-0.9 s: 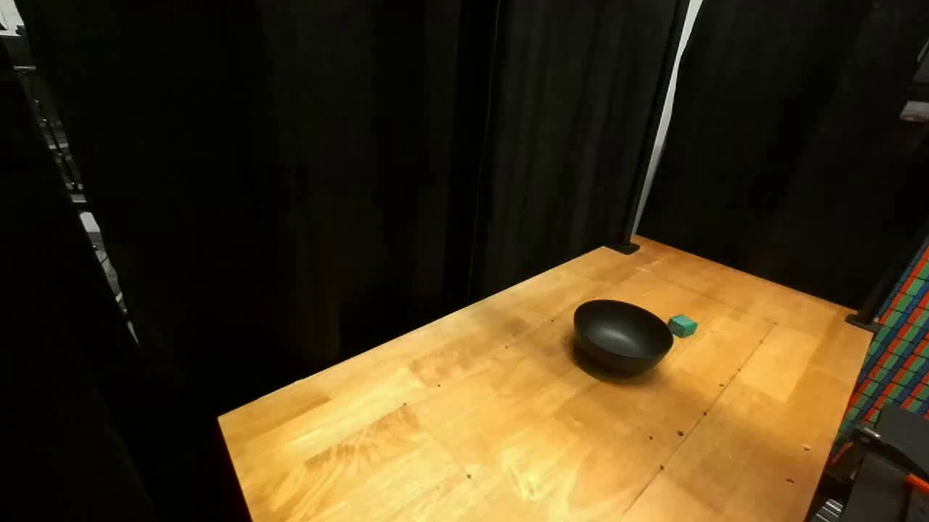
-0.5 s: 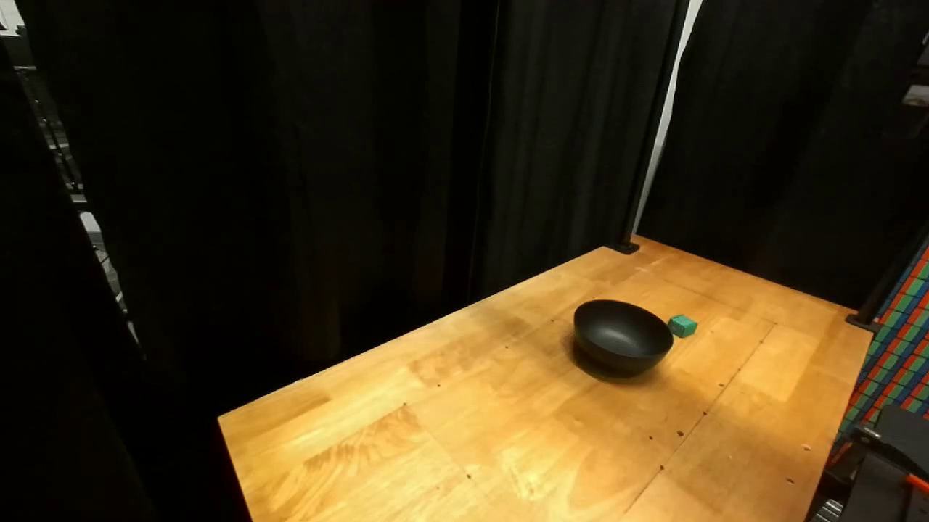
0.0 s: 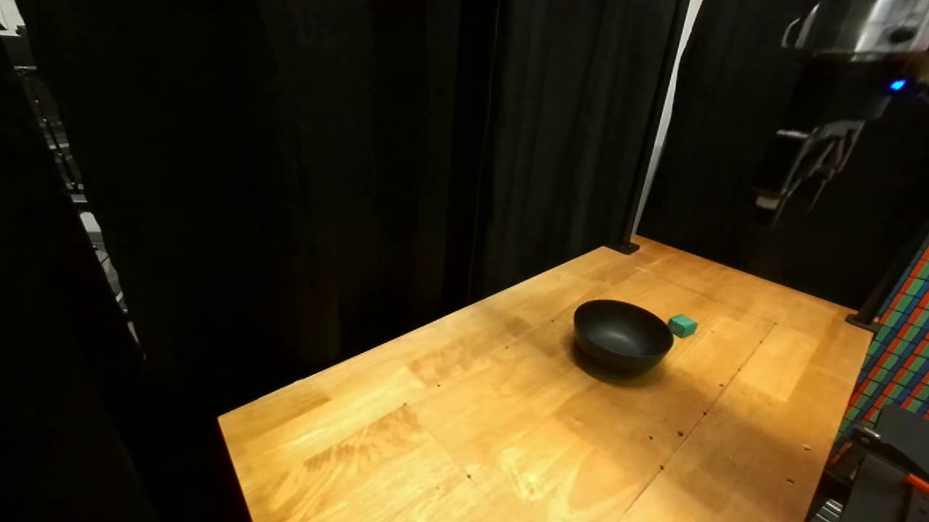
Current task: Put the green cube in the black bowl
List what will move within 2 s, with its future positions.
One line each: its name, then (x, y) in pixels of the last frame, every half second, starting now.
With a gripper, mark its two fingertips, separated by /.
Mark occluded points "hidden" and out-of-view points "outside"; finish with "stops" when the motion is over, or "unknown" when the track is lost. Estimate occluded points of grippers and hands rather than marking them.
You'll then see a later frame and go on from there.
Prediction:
gripper: (796, 209)/(761, 227) (731, 273)/(688, 286) (712, 302)/(669, 308) (702, 323)/(663, 325) (695, 327)/(674, 328)

